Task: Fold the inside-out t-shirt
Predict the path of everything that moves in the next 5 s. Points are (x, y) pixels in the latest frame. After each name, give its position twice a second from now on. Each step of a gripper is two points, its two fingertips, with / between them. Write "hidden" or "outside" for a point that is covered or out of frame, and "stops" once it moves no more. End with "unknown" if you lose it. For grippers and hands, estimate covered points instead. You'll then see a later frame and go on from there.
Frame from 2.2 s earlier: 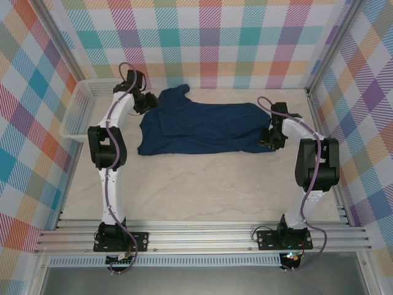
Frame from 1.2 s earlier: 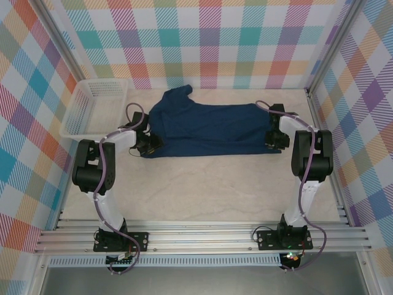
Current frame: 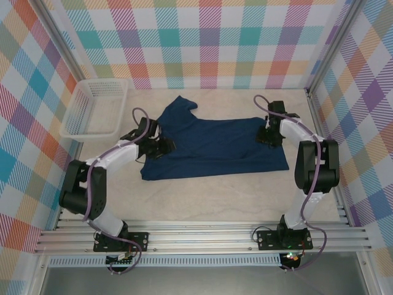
robot's left gripper: (165, 152)/(173, 149) (169, 157)/(177, 154) (173, 153)/(174, 153) (183, 136)/(184, 135) (180, 134)/(188, 132) (158, 165)/(166, 162) (152, 173)/(160, 170) (153, 170)/(161, 167) (153, 171)/(162, 168) (154, 171)/(162, 168) (154, 166)/(164, 162)
robot's right gripper: (259, 141)/(267, 143) (257, 141)/(264, 143) (257, 143)/(264, 145) (258, 143)/(265, 144) (258, 144)/(266, 146) (266, 149)/(273, 152) (271, 158)/(278, 162) (268, 145)/(275, 149) (272, 147)/(274, 148) (276, 144)/(278, 144) (269, 145)/(277, 147)

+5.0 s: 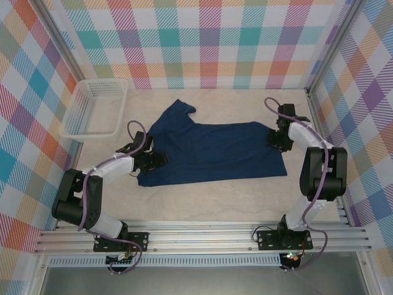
navy blue t-shirt: (207, 149) (206, 156) (204, 163) stops
robot's left gripper: (154, 166)/(164, 161) (160, 162)/(170, 157) (153, 172)/(164, 168) (157, 156)/(168, 151) (156, 156)/(167, 151) (157, 157)/(167, 153) (156, 158)/(167, 153) (157, 154)/(167, 149) (163, 125)/(174, 122) (170, 113)/(181, 113) (168, 113)/(178, 113)
robot's right gripper: (269, 145)/(277, 147) (264, 159)/(272, 162) (266, 162)/(275, 166) (269, 134)/(278, 139) (258, 133)/(262, 138) (266, 133)/(271, 138) (269, 128)/(276, 133) (269, 131)/(272, 132) (268, 130)/(268, 130) stops

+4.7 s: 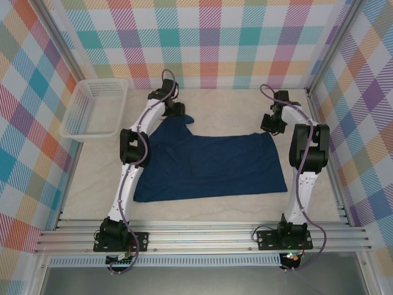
navy blue t-shirt: (204, 163) (204, 163) (204, 163) (204, 161) (207, 165) (208, 171) (208, 172) stops
robot's left gripper: (169, 112)/(180, 112) (170, 112)/(176, 112) (173, 111)/(173, 111) (165, 100)/(165, 100) (158, 123)/(159, 123) (153, 145)/(153, 145) (146, 149)/(146, 149) (145, 160)/(145, 160) (146, 170)/(146, 170) (146, 183)/(153, 178) (159, 167)/(169, 165)
robot's right gripper: (267, 130)/(267, 130) (265, 132)/(265, 132) (266, 128)/(266, 128) (271, 122)/(271, 122) (274, 134)/(274, 134) (277, 149)/(277, 149) (281, 151)/(281, 151) (280, 152)/(280, 152) (278, 160)/(279, 161) (269, 150)/(277, 153) (258, 151)/(266, 154)

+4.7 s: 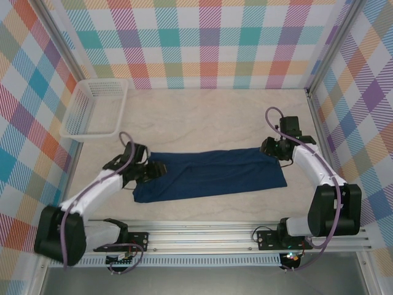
robot's left gripper: (154, 175)/(163, 171) (162, 166)/(170, 165) (172, 162)/(172, 162) (191, 186)/(197, 187) (159, 170)/(168, 168) (144, 162)/(153, 158) (142, 157)/(149, 154) (144, 148)/(144, 148) (143, 141)/(143, 141) (138, 141)/(144, 139) (142, 156)/(150, 151)
robot's right gripper: (264, 149)/(271, 152) (258, 151)/(265, 153) (257, 151)/(264, 154) (257, 152)/(264, 154) (213, 163)/(220, 162) (186, 163)/(194, 164) (186, 164)/(193, 166) (192, 163)/(192, 163) (193, 160)/(193, 160) (195, 163)/(199, 164) (189, 157)/(195, 157)

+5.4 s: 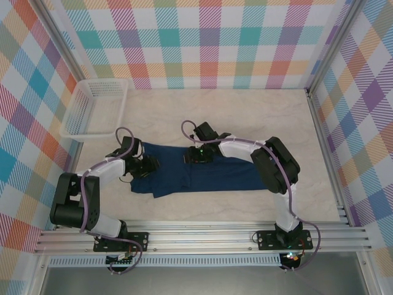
navy blue t-shirt: (204, 170) (218, 169) (220, 168) (220, 168) (220, 168) (218, 168) (216, 167) (202, 168) (166, 163) (186, 163) (190, 163)
robot's left gripper: (149, 172)/(157, 167) (162, 178)/(171, 175) (145, 173)/(162, 168) (154, 166)/(173, 164) (152, 170)/(173, 168) (158, 170)/(170, 168) (165, 167)/(166, 167) (148, 164)/(148, 164) (116, 146)/(117, 146) (168, 145)/(168, 145) (190, 143)/(190, 143)
robot's right gripper: (187, 160)/(193, 160) (203, 162)/(210, 161) (202, 163)/(209, 162) (202, 169)/(208, 168) (202, 169)/(208, 168) (202, 169)/(208, 168) (202, 169)/(209, 168) (209, 161)/(216, 159) (226, 156)/(234, 155) (227, 160)/(235, 159) (220, 166)/(226, 167)

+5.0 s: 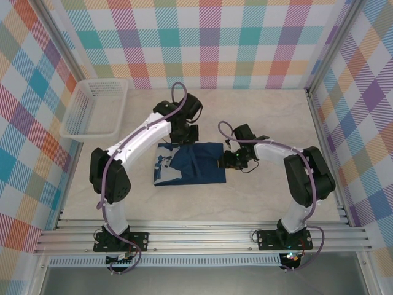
robot's left gripper: (190, 143)/(190, 143) (197, 148)/(198, 148) (205, 152)/(207, 152) (217, 152)/(228, 151) (185, 157)/(200, 156) (191, 166)/(201, 165) (201, 168)/(202, 168) (220, 173)/(221, 173) (229, 174)/(238, 176) (183, 160)/(195, 159) (171, 166)/(182, 164)
robot's right gripper: (220, 166)/(226, 167) (220, 167)/(226, 168) (225, 164)/(231, 165) (240, 162)/(248, 164) (222, 143)/(232, 146) (219, 142)/(223, 144) (220, 139)/(220, 139) (217, 134)/(218, 134) (218, 133)/(223, 134) (225, 164)/(233, 167) (227, 171)/(228, 171)

